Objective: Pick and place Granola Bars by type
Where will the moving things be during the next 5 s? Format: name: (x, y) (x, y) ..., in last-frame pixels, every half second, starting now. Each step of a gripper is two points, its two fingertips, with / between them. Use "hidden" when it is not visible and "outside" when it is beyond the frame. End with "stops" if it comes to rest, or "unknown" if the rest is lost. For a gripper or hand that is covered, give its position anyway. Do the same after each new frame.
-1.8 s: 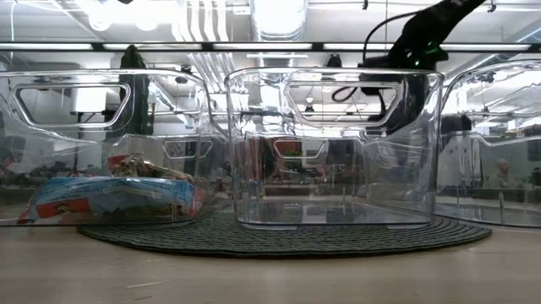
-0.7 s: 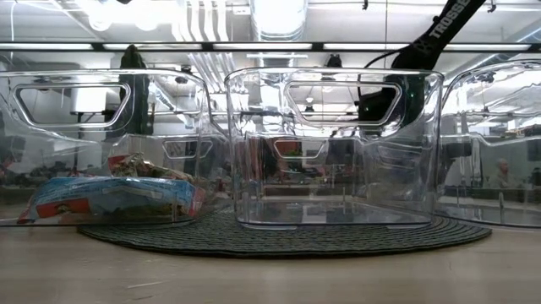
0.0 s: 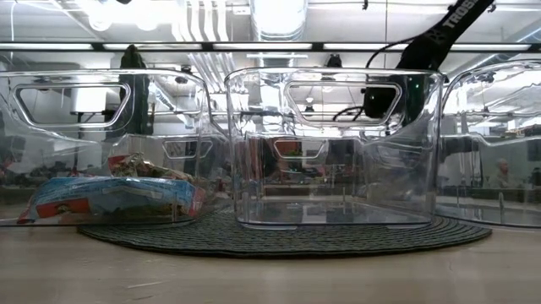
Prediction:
green and purple granola bar: hidden (406, 132) (371, 69) (339, 19) (316, 23) (316, 81) (322, 153) (328, 197) stops
robot's left gripper: outside outside outside outside outside outside outside outside outside (226, 9)/(226, 9) (245, 47)/(245, 47)
robot's right gripper: (419, 190)/(422, 190) (403, 140)/(406, 141) (360, 40)/(361, 44) (332, 13)/(332, 18) (314, 24)/(315, 29) (299, 55)/(300, 59) (307, 76)/(309, 87) (298, 69)/(304, 89) (299, 39)/(306, 57) (330, 34)/(338, 47) (354, 67)/(366, 74)

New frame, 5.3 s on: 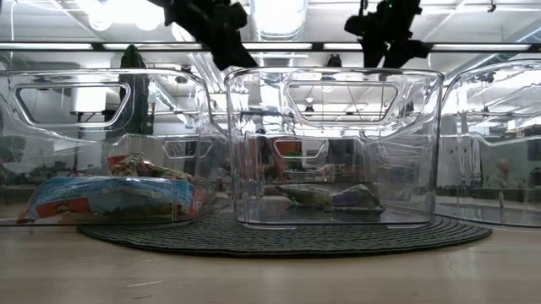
blue and purple granola bar: hidden hidden hidden hidden hidden hidden (369, 91) (353, 63) (338, 26) (330, 3) hidden
robot's left gripper: (257, 66)/(257, 66) (277, 76)/(277, 76) (285, 78)/(285, 78) (287, 87)/(287, 87) (287, 88)/(287, 88) (287, 87)/(287, 87) (288, 39)/(288, 39) (289, 20)/(289, 20) (291, 20)/(288, 6) outside outside
robot's right gripper: (365, 81)/(378, 85) (383, 122)/(403, 125) (376, 163)/(401, 167) (383, 194)/(406, 193) (388, 199)/(400, 198) (392, 194)/(395, 194) (370, 128)/(372, 129) (343, 48)/(344, 51) (326, 28)/(327, 32) outside outside

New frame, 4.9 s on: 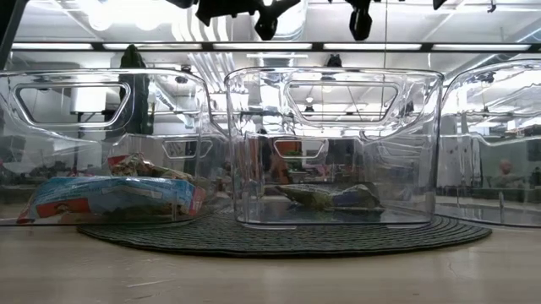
blue and purple granola bar: hidden hidden hidden hidden hidden hidden (299, 4) (296, 23) (287, 86) (289, 128) (297, 178)
robot's left gripper: outside outside outside outside outside outside outside outside (303, 65)/(302, 62) (301, 76)/(300, 60) outside
robot's right gripper: outside outside outside outside outside outside outside outside/(361, 7) (344, 7)/(349, 26) (343, 8)/(348, 27) (353, 44)/(362, 60)

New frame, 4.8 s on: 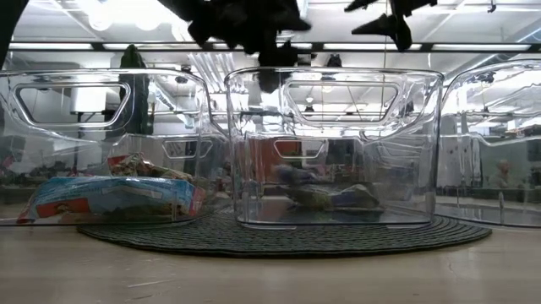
pale blue and purple granola bar: hidden hidden hidden hidden hidden hidden hidden (321, 68) (315, 71) (317, 157) (318, 198)
robot's left gripper: (309, 50)/(305, 26) outside outside outside outside outside outside outside outside outside outside
robot's right gripper: (344, 12)/(350, 31) (361, 84)/(374, 96) (367, 145)/(385, 151) (374, 183)/(389, 183) (378, 197)/(389, 197) (380, 195)/(381, 195) (341, 156)/(342, 156) (298, 58)/(298, 59) (302, 51)/(303, 53) (304, 95)/(311, 109) (287, 42)/(298, 63)

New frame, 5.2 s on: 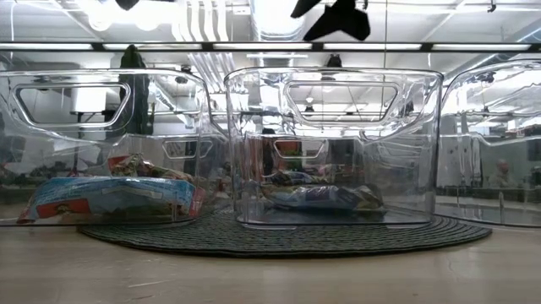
robot's left gripper: (187, 14)/(187, 14) (211, 8)/(211, 8) (222, 33)/(222, 33) (232, 47)/(232, 47) (246, 80)/(246, 80) (249, 103)/(249, 100) (241, 114)/(240, 109) (239, 140)/(229, 141) (239, 157)/(229, 162) (240, 175)/(231, 182) (239, 183)/(235, 185)
robot's right gripper: (294, 21)/(304, 40) outside/(322, 17) outside/(333, 10) outside outside outside (392, 1)/(392, 1) (392, 1)/(392, 1) (393, 12)/(393, 12) stops

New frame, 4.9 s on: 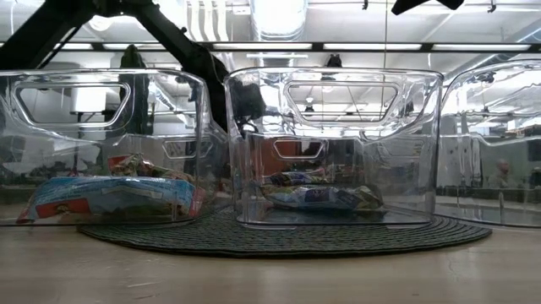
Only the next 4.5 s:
blue and orange granola bar: hidden (265, 136) (291, 96) (324, 37) (342, 10) (388, 18) (418, 27) (458, 156) (478, 197) (480, 199)
robot's left gripper: (237, 186)/(232, 189) (258, 153)/(256, 155) (291, 101)/(289, 101) (321, 41)/(320, 40) (348, 3)/outside (401, 12)/(401, 6) (422, 36)/(423, 28) (420, 42)/(425, 22) (415, 38)/(420, 17) (382, 7)/(382, 7)
robot's right gripper: (393, 13)/(393, 13) (394, 14)/(394, 14) (398, 9)/(398, 9) outside outside outside outside outside outside outside

